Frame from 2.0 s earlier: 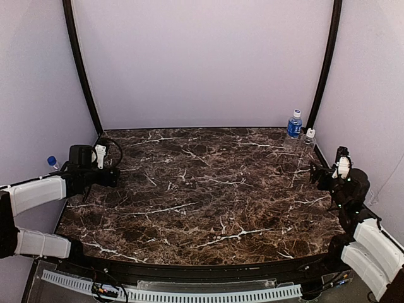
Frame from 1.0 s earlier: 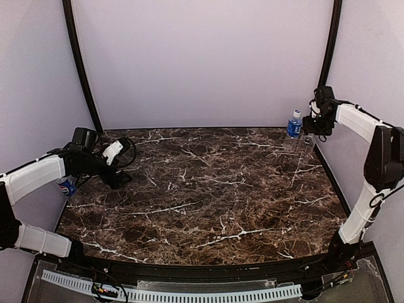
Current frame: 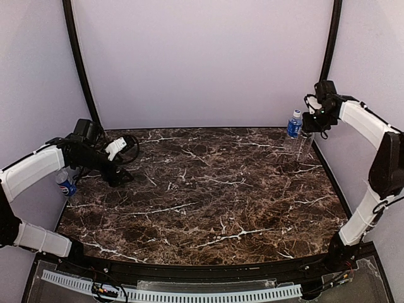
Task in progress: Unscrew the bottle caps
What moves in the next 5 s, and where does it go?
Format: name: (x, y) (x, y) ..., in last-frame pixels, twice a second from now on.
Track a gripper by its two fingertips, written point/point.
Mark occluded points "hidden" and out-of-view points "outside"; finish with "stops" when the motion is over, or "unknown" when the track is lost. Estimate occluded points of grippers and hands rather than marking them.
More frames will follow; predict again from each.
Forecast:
clear unlabeled plastic bottle: (304, 145) (213, 145) (161, 158) (154, 150) (144, 150) (141, 145) (140, 143) (136, 149) (134, 174) (137, 176) (142, 146)
white bottle cap: hidden (239, 123) (188, 135) (184, 129) (181, 141) (178, 138) (177, 137) (172, 146) (169, 174) (175, 173) (178, 141)
robot's left gripper: (123, 161)/(133, 179) (137, 128)/(143, 154) (151, 140)/(153, 172) (153, 145)/(155, 166) (147, 141)/(148, 162) (143, 134)/(144, 155) (143, 134)/(144, 155) (142, 140)/(140, 162) (142, 169)/(135, 191) (145, 172)/(138, 192) (144, 136)/(146, 155)
robot's right gripper: (303, 128)/(308, 128) (222, 126)/(226, 126) (178, 134)/(182, 134) (173, 127)/(178, 128) (180, 122)/(191, 129) (175, 138)/(185, 144) (175, 137)/(179, 140) (172, 146)/(176, 144) (171, 181)/(170, 167) (180, 189)/(171, 152) (191, 116)/(207, 104)

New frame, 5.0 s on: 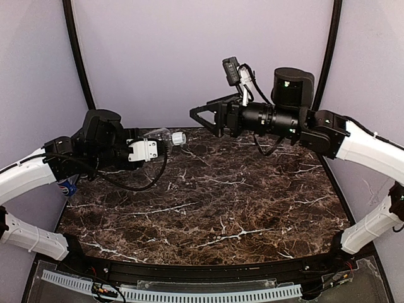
clear unlabeled plastic bottle: (142, 144) (141, 141) (140, 138) (138, 140) (132, 169) (134, 176) (145, 159) (146, 138) (147, 137) (146, 148) (139, 182)
white bottle cap: (179, 138) (178, 136) (178, 133) (177, 131) hidden (171, 178) (182, 157) (184, 133) (185, 131) (183, 144) (177, 185)
robot's left gripper: (143, 134)/(145, 153) (143, 124)/(145, 142) (143, 123)/(145, 141) (142, 126)/(144, 143) (140, 162)/(136, 182) (143, 176)/(136, 196) (149, 147)/(149, 166) (148, 125)/(149, 141) (148, 124)/(150, 141) (150, 135)/(151, 153) (147, 184)/(140, 202)
robot's right gripper: (191, 114)/(206, 106) (174, 128)/(188, 134) (177, 128)/(182, 131) (174, 130)/(179, 131) (166, 171)/(167, 158) (172, 190)/(163, 164) (191, 126)/(208, 93) (180, 130)/(197, 133) (180, 133)/(185, 134) (177, 147)/(181, 141) (174, 196)/(170, 185)

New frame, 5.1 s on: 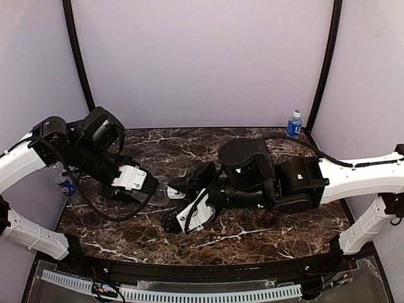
clear unlabeled plastic bottle: (138, 187) (145, 172) (148, 145) (145, 138) (142, 158) (137, 185) (137, 186) (137, 184) (144, 160) (145, 150) (146, 151)
white bottle cap: (175, 191) (183, 171) (186, 142) (184, 135) (179, 157) (173, 188) (174, 191) (175, 187) (183, 154) (184, 143) (183, 144)
robot's left gripper: (147, 185)/(140, 203) (150, 165)/(147, 183) (149, 133)/(151, 149) (147, 126)/(149, 143) (147, 131)/(149, 148) (144, 181)/(137, 199) (143, 186)/(137, 203) (143, 182)/(137, 200) (149, 155)/(148, 173) (149, 144)/(150, 162) (149, 144)/(150, 162)
robot's right gripper: (174, 196)/(169, 185) (182, 178)/(188, 130) (183, 132)/(199, 133) (180, 135)/(186, 138) (179, 139)/(184, 138) (175, 197)/(173, 184) (177, 194)/(172, 185) (181, 196)/(173, 160) (193, 163)/(207, 125) (183, 132)/(201, 133) (180, 142)/(185, 142)

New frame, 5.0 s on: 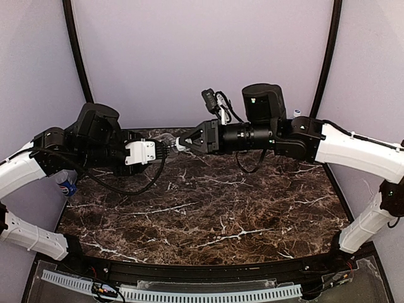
clear unlabeled plastic bottle: (146, 151) (147, 159) (146, 173) (146, 169) (146, 167) (145, 165) (144, 163) (143, 161) (144, 162) (192, 158) (243, 164)
white bottle cap: (183, 144) (186, 151) (233, 136) (258, 187) (257, 200) stops
robot's left gripper: (149, 144)/(150, 162) (148, 151)/(148, 169) (145, 175)/(141, 193) (146, 164)/(145, 182) (146, 163)/(145, 181) (148, 156)/(147, 175) (150, 157)/(148, 176) (150, 158)/(148, 177) (150, 158)/(148, 177) (146, 142)/(146, 179) (143, 145)/(143, 182)
robot's right gripper: (180, 142)/(186, 143) (184, 153)/(187, 149) (220, 144)/(224, 136) (256, 187)/(262, 184) (250, 205)/(262, 200) (206, 179)/(220, 160) (169, 170)/(174, 149) (168, 156)/(170, 146) (171, 156)/(173, 148) (191, 145)/(195, 140) (241, 147)/(246, 145)

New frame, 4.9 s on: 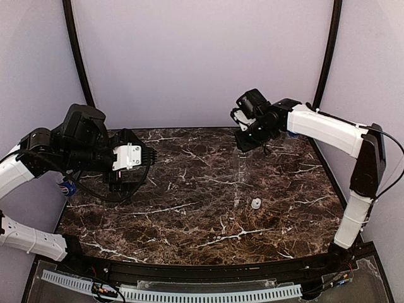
blue-labeled bottle with white cap: (293, 131) (293, 131) (293, 131) (293, 131) (294, 131) (292, 131) (292, 131) (293, 131) (282, 133) (205, 150) (146, 166)
robot's left gripper: (143, 145)/(144, 182) (141, 145)/(142, 182) (140, 145)/(142, 181) (108, 158)/(125, 180) (109, 173)/(125, 191) (109, 171)/(126, 189) (110, 172)/(126, 190) (111, 172)/(127, 190) (112, 171)/(127, 190) (112, 150)/(125, 172) (122, 157)/(130, 185)
robot's right gripper: (239, 147)/(244, 144) (240, 149)/(250, 145) (237, 143)/(259, 134) (287, 101)/(305, 100) (288, 110)/(300, 109) (290, 110)/(303, 109) (291, 109)/(305, 107) (294, 115)/(301, 114) (293, 110)/(299, 109) (208, 81)/(214, 78) (151, 142)/(155, 137)

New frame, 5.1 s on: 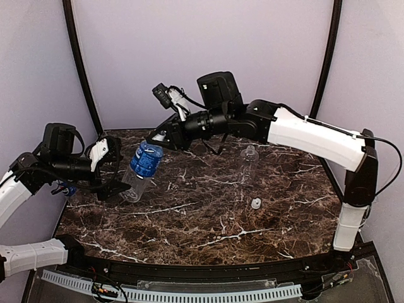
blue-labeled bottle with white cap: (142, 168) (131, 168) (126, 166) (123, 161) (118, 148) (122, 151) (122, 153) (122, 153) (122, 156) (120, 184) (122, 187)
robot's left gripper: (123, 158)/(130, 187) (125, 164)/(131, 189) (127, 164)/(133, 185) (123, 159)/(129, 173) (118, 139)/(123, 155) (121, 141)/(125, 157) (121, 143)/(125, 158) (121, 143)/(125, 158) (123, 147)/(127, 162) (129, 182)/(127, 197) (129, 189)/(126, 204)
robot's right gripper: (148, 140)/(152, 135) (137, 145)/(141, 141) (132, 138)/(136, 134) (137, 143)/(149, 137) (144, 141)/(155, 141) (148, 137)/(153, 137) (150, 144)/(155, 144) (152, 145)/(156, 146) (150, 149)/(154, 148) (150, 187)/(149, 175) (158, 197)/(148, 177)

